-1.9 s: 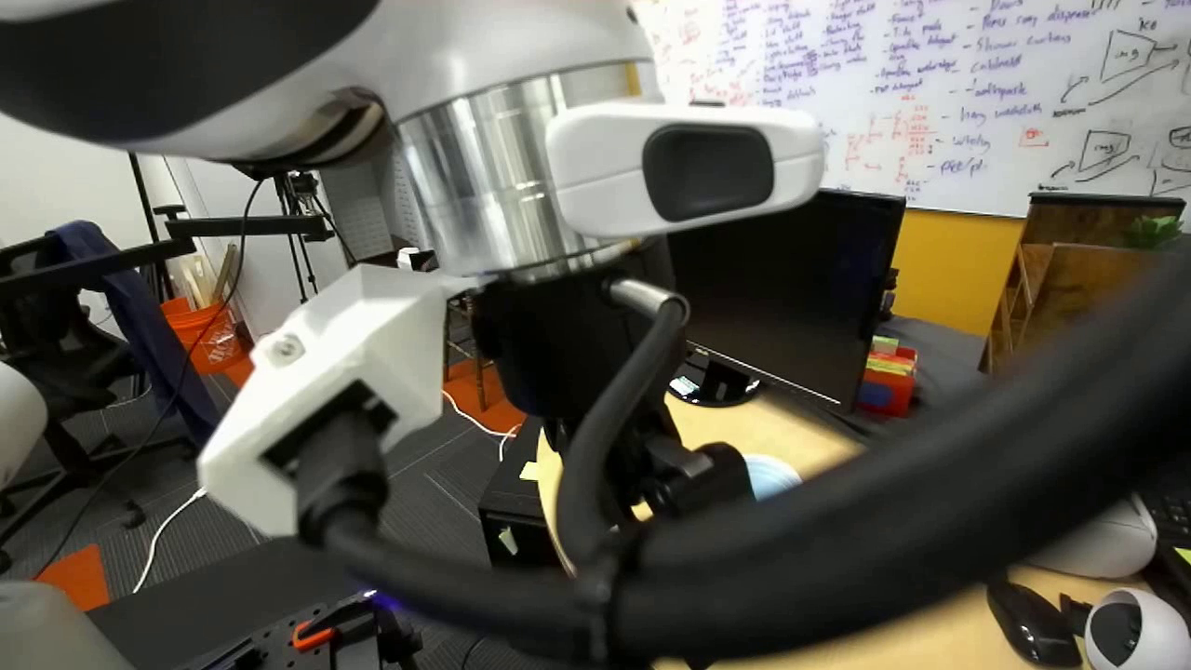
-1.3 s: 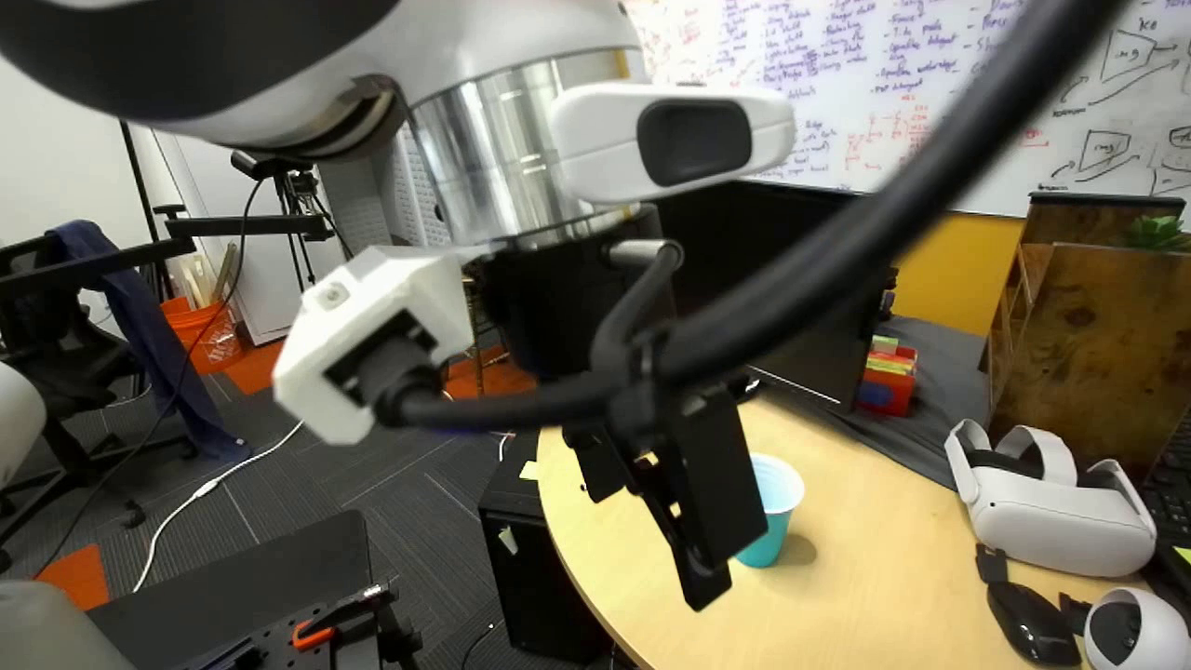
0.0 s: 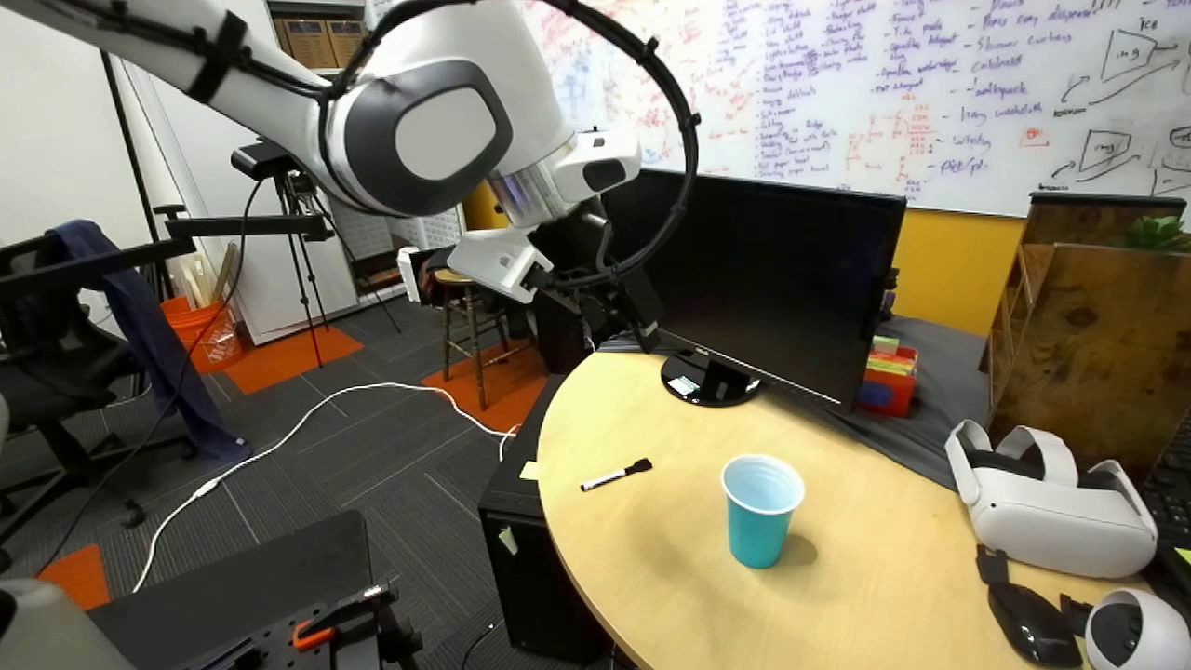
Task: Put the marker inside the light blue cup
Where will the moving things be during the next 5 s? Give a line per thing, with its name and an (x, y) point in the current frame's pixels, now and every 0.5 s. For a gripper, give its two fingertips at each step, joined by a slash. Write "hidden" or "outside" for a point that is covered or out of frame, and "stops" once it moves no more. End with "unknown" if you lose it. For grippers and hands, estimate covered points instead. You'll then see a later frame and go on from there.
gripper: (653, 345)/(603, 325) (622, 362)/(582, 335) (619, 391)/(582, 362) (620, 411)/(584, 380) (620, 416)/(584, 386) (615, 440)/(582, 407) (615, 460)/(583, 426) (622, 471)/(592, 436) (628, 473)/(600, 439) (631, 479)/(605, 447) (631, 483)/(607, 454)

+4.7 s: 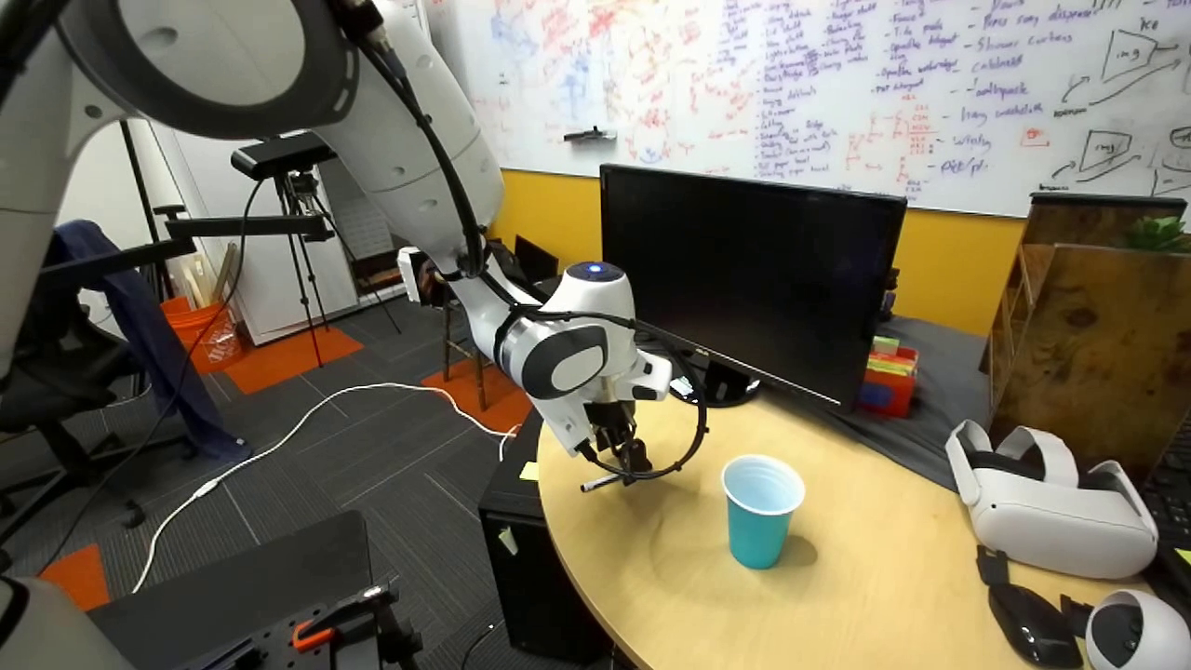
black and white marker: (616, 475) (616, 475) (616, 475) (616, 475) (625, 467) (643, 449) (664, 430) (678, 422) (697, 427) (731, 438) (760, 439)
gripper: (632, 480)/(606, 450) (631, 484)/(608, 455) (629, 479)/(618, 466) (626, 475)/(623, 471) (632, 471)/(629, 466) (654, 449)/(651, 446) (677, 426)/(674, 423) (690, 410)/(689, 407) (702, 423)/(702, 419) (739, 438)/(739, 434) (769, 433)/(770, 429)

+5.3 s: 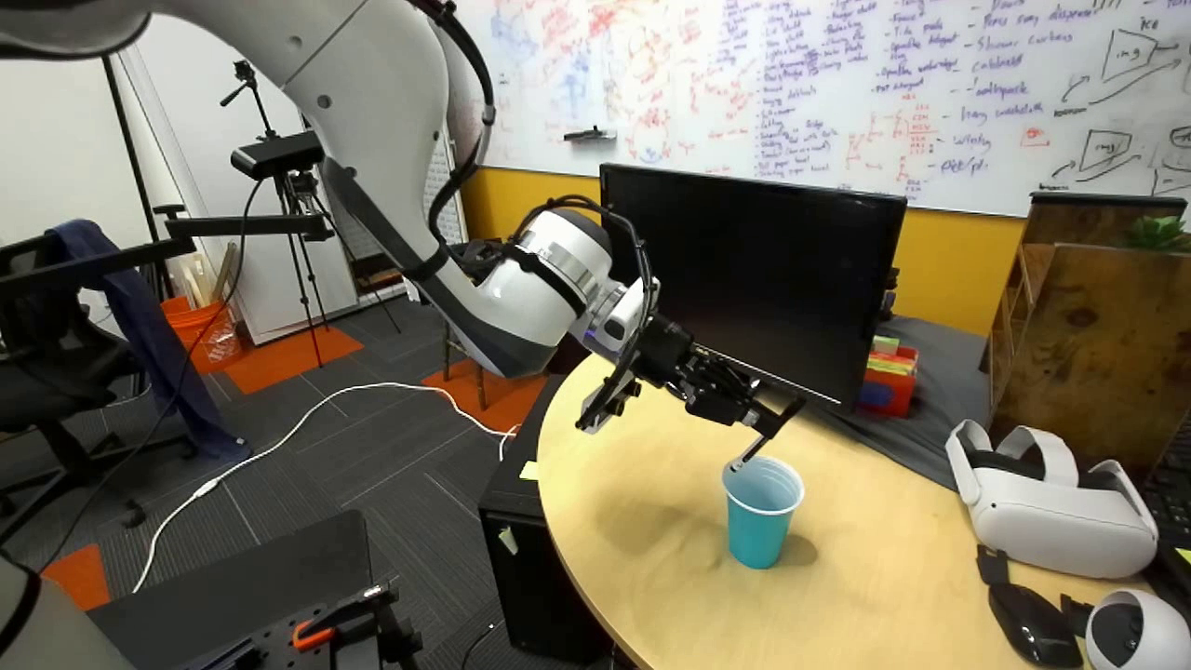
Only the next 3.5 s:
black and white marker: (769, 435) (778, 438) (787, 445) (785, 450) (771, 471) (744, 516) stops
gripper: (775, 431)/(775, 427) (781, 435)/(781, 431) (793, 441)/(793, 436) (789, 448)/(789, 444) (784, 455)/(785, 442) (777, 462)/(780, 430) (768, 454)/(772, 419) (753, 431)/(757, 397)

